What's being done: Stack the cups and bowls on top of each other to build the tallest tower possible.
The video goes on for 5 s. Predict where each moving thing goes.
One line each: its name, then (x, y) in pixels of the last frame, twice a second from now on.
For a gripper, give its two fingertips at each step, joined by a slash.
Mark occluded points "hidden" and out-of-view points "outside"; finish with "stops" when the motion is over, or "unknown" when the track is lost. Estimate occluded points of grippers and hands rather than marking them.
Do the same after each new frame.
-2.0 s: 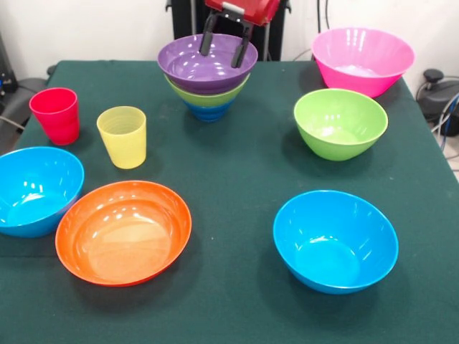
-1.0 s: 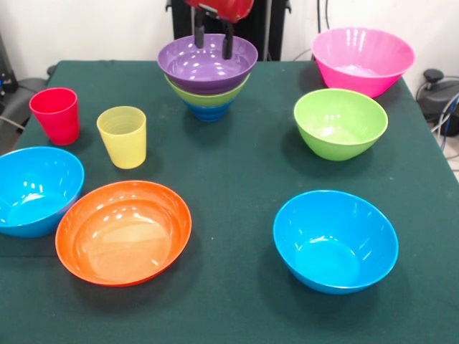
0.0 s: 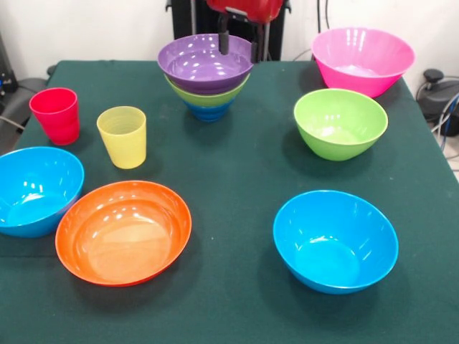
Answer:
gripper: (254, 65)/(231, 58) (273, 94)/(248, 87) (280, 108)/(255, 101) (284, 117)/(259, 110) (286, 134)/(260, 126) (276, 163)/(251, 155) (282, 176)/(257, 169) (285, 186)/(259, 180) (288, 194)/(262, 189) (310, 195)/(283, 191) (323, 200)/(296, 197)

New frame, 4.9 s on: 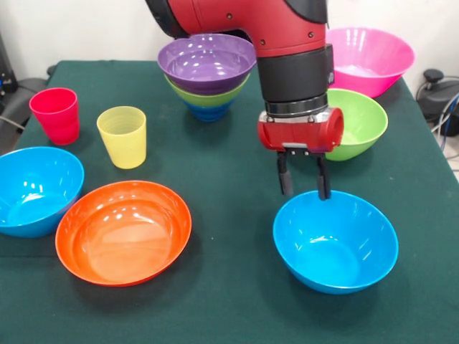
blue plastic bowl: (336, 242) (338, 250) stops
gripper: (321, 198)/(294, 195) (337, 203)/(308, 200) (341, 202)/(313, 200) (343, 200)/(314, 198) (346, 191)/(314, 189) (332, 192)/(301, 189) (290, 197)/(263, 193) (280, 201)/(255, 197) (288, 209)/(264, 206) (297, 211)/(272, 207) (305, 210)/(280, 207)

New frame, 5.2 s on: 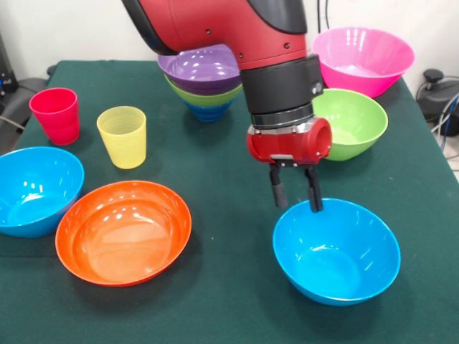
gripper: (312, 210)/(286, 207) (337, 207)/(309, 205) (338, 207)/(311, 205) (330, 207)/(302, 205) (322, 207)/(295, 204) (321, 206)/(294, 204) (318, 206)/(291, 204) (313, 206)/(287, 204) (315, 213)/(289, 211) (319, 215)/(294, 213) (320, 215)/(295, 213)

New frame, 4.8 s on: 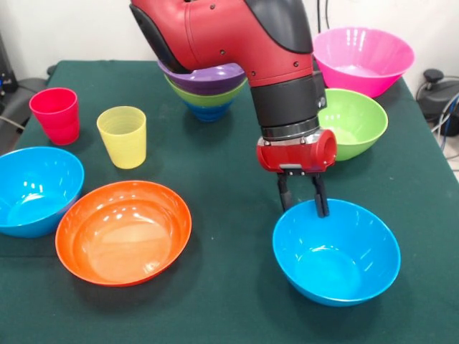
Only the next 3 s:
blue plastic bowl: (336, 252) (336, 252) (351, 242) (361, 235) (365, 224) (366, 215) (366, 211)
gripper: (319, 215)/(295, 213) (315, 214)/(302, 213) (308, 213)/(308, 213) (307, 212)/(307, 212) (308, 203)/(308, 203) (309, 192)/(309, 192) (304, 183)/(304, 183)

